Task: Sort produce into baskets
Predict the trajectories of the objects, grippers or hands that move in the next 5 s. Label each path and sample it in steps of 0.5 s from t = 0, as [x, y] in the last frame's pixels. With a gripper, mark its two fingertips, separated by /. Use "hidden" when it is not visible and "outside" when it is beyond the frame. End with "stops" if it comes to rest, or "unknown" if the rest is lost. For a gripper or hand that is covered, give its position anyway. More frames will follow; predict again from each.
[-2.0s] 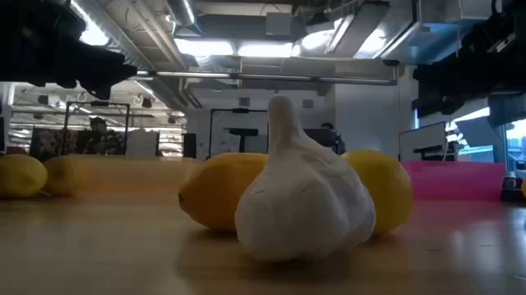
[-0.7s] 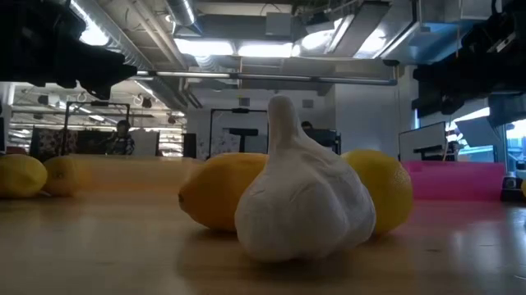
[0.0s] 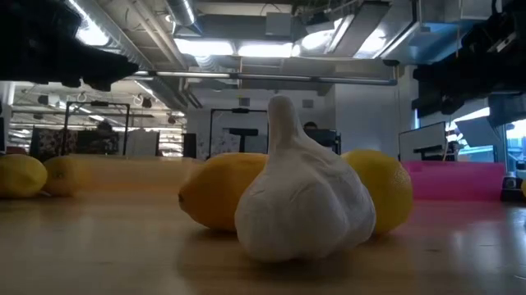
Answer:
robot's left gripper: [138, 65]/[127, 59] [134, 24]/[123, 10] [137, 35]/[126, 21] [140, 40]/[132, 23] [148, 45]/[143, 30] [168, 67]/[165, 52] [184, 86]/[184, 72] [197, 134]/[200, 123] [200, 190]/[208, 183] [212, 192]/[219, 187] [211, 192]/[219, 187]
robot's right gripper: [414, 75]/[414, 76] [408, 79]/[408, 79] [407, 83]/[407, 84] [401, 83]/[401, 83] [380, 79]/[380, 79] [330, 105]/[331, 105] [317, 152]/[313, 153] [302, 165]/[298, 165] [293, 181]/[288, 181] [293, 190]/[289, 189] [290, 187]/[289, 187]

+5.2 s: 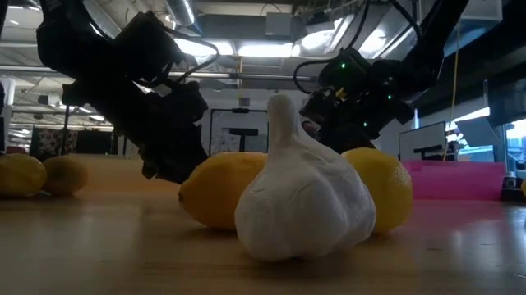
robot's left gripper: [212, 188]/[220, 181] [219, 144]/[224, 135] [223, 128]/[230, 121] [223, 131]/[229, 129] [222, 133]/[230, 129] [225, 136]/[233, 125] [225, 139]/[232, 132] [229, 167]/[236, 165] [230, 185]/[238, 186] [232, 182]/[240, 181] [234, 181]/[238, 181]
robot's right gripper: [293, 181]/[292, 180] [307, 124]/[307, 124] [315, 137]/[317, 137] [311, 157]/[313, 156] [308, 157]/[312, 154] [307, 113]/[307, 114] [304, 106]/[301, 108] stops

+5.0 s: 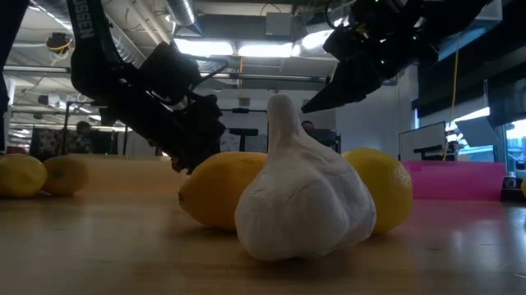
small yellow lemon: hidden hidden [203, 116] [181, 132] [182, 161] [186, 175] stops
robot's left gripper: [234, 182]/[238, 181] [229, 138]/[233, 136] [187, 113]/[193, 114] [169, 135]/[176, 137] [166, 141]/[177, 144] [197, 115]/[206, 112] [214, 99]/[216, 90] [239, 127]/[241, 121] [259, 151]/[263, 145] [260, 158]/[263, 152] [256, 196]/[260, 195]

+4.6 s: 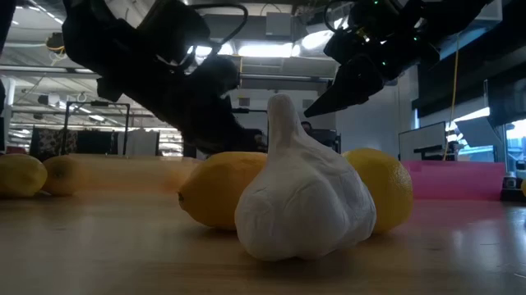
small yellow lemon: hidden hidden hidden hidden [206, 100] [186, 113] [159, 153] [151, 174] stops
robot's left gripper: [259, 163]/[262, 158] [259, 194]/[263, 192] [263, 189]/[266, 188] [256, 156]/[258, 154] [211, 105]/[215, 105] [170, 114]/[176, 117] [144, 138]/[153, 141] [141, 145]/[153, 149] [171, 119]/[179, 117] [171, 115]/[175, 107] [128, 136]/[140, 125]
robot's right gripper: [308, 114]/[306, 116] [310, 116]/[307, 118] [310, 117]/[308, 119] [315, 115]/[313, 117] [327, 123]/[327, 122] [323, 119]/[323, 117] [316, 110]/[317, 108] [318, 113]/[319, 110] [319, 114]/[319, 111] stops

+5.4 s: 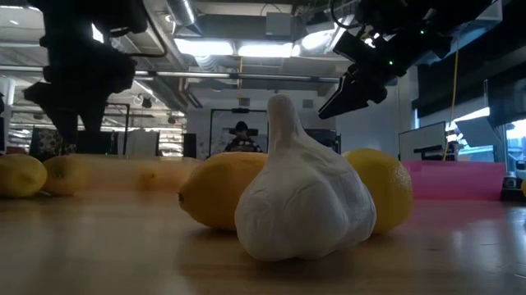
orange-yellow lemon: [63, 175] [65, 175] [81, 175] [87, 175] [92, 175] [95, 175] [95, 175] [95, 175] [95, 175] [97, 175] [117, 152]
robot's left gripper: [72, 143]/[92, 136] [49, 163]/[74, 161] [72, 166]/[91, 165] [79, 164]/[86, 165] [94, 153]/[98, 153] [112, 134]/[117, 132] [112, 135]/[122, 132] [102, 147]/[110, 148] [97, 168]/[104, 169] [98, 174]/[104, 176] [117, 156]/[123, 156]

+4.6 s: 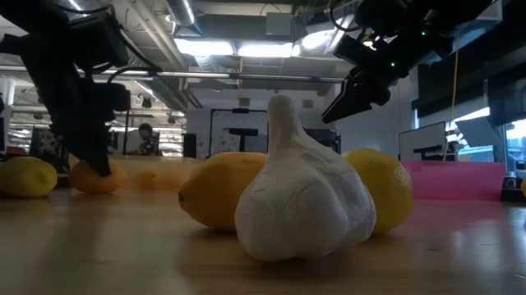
orange-yellow lemon: [98, 175] [122, 147] [138, 123] [123, 129] [109, 147] [106, 163] [104, 172] stops
robot's left gripper: [99, 174]/[105, 176] [126, 146]/[133, 146] [135, 117]/[147, 122] [117, 125]/[132, 131] [107, 140]/[121, 148] [104, 144]/[119, 153] [106, 147]/[122, 157] [140, 131]/[153, 133] [153, 129]/[156, 129] [149, 127]/[145, 121] [92, 139]/[81, 133]

